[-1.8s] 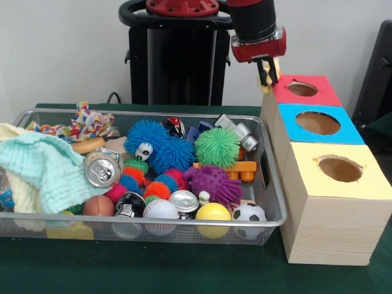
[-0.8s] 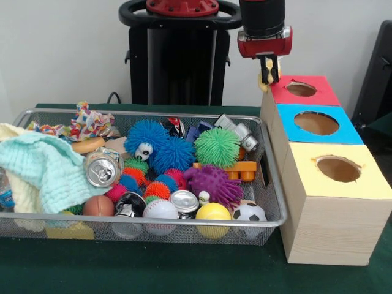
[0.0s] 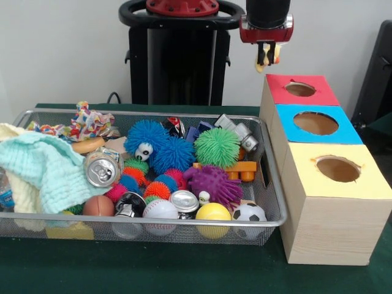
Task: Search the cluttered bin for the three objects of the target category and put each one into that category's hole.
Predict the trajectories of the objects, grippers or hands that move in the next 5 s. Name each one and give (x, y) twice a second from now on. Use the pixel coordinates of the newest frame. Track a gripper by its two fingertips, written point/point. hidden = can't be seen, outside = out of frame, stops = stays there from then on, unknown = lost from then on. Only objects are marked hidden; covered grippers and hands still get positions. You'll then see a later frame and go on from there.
yellow plush duck: (268, 56) (266, 59) (271, 65) (286, 66) (293, 64) (296, 73) (302, 81) (310, 79) stops
gripper: (262, 63)/(262, 63) (260, 66)/(260, 66) (262, 72)/(262, 72) (279, 73)/(279, 73) (284, 70)/(284, 70) (288, 82)/(288, 82) (293, 89)/(293, 89) (303, 85)/(303, 85) (304, 84)/(304, 84) (305, 84)/(305, 84) (310, 83)/(301, 84)

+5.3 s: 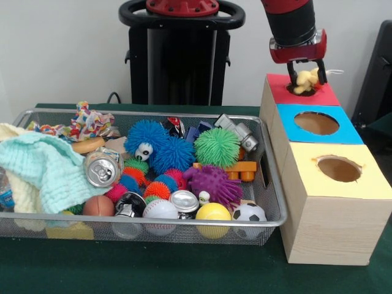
yellow plush duck: (309, 80) (308, 80) (307, 80) (303, 79) (297, 81) (298, 86) stops
gripper: (317, 82)/(298, 84) (315, 81)/(295, 83) (313, 83)/(293, 84) (303, 83)/(284, 83) (287, 86)/(267, 85) (276, 86)/(256, 83) (272, 86)/(252, 83) (263, 81)/(243, 78) (271, 81)/(251, 78) (280, 78)/(261, 76) (293, 76)/(273, 74)

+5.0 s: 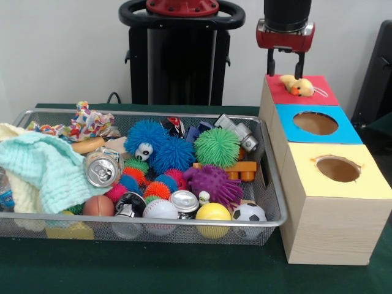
gripper: (292, 76)/(272, 74) (299, 74)/(279, 72) (290, 71)/(290, 71) (291, 71)/(291, 71) (303, 75)/(303, 75) (300, 80)/(300, 80) (295, 70)/(295, 70) (290, 74)/(290, 74) stops

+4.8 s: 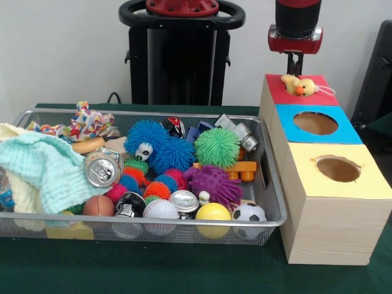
gripper: (291, 73)/(291, 73) (292, 71)/(292, 71) (292, 69)/(292, 69) (295, 67)/(295, 67) (294, 68)/(294, 68) (292, 71)/(292, 71) (284, 83)/(284, 83) (277, 90)/(277, 90) (278, 90)/(278, 90) (282, 88)/(282, 88) (286, 85)/(286, 85)

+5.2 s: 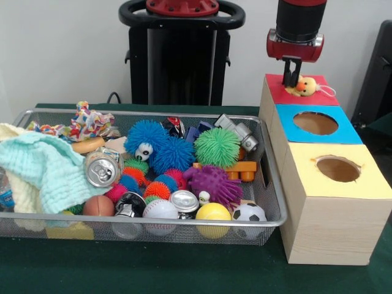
gripper: (286, 84)/(286, 84) (282, 83)/(282, 83) (266, 75)/(266, 75) (260, 74)/(260, 74) (265, 73)/(265, 73) (282, 71)/(282, 71) (285, 71)/(285, 71) (293, 75)/(293, 75) (304, 77)/(304, 77) (304, 77)/(304, 77) (294, 82)/(294, 82)

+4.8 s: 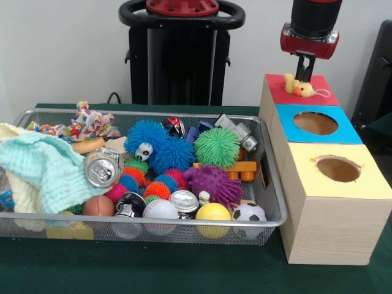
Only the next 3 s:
yellow plush duck: (298, 87) (296, 91) (294, 96) hidden hidden hidden hidden
gripper: (297, 80)/(297, 80) (295, 88)/(295, 88) (286, 101)/(286, 101) (286, 104)/(286, 104) (289, 98)/(289, 98) (292, 81)/(292, 81) (277, 63)/(277, 63)

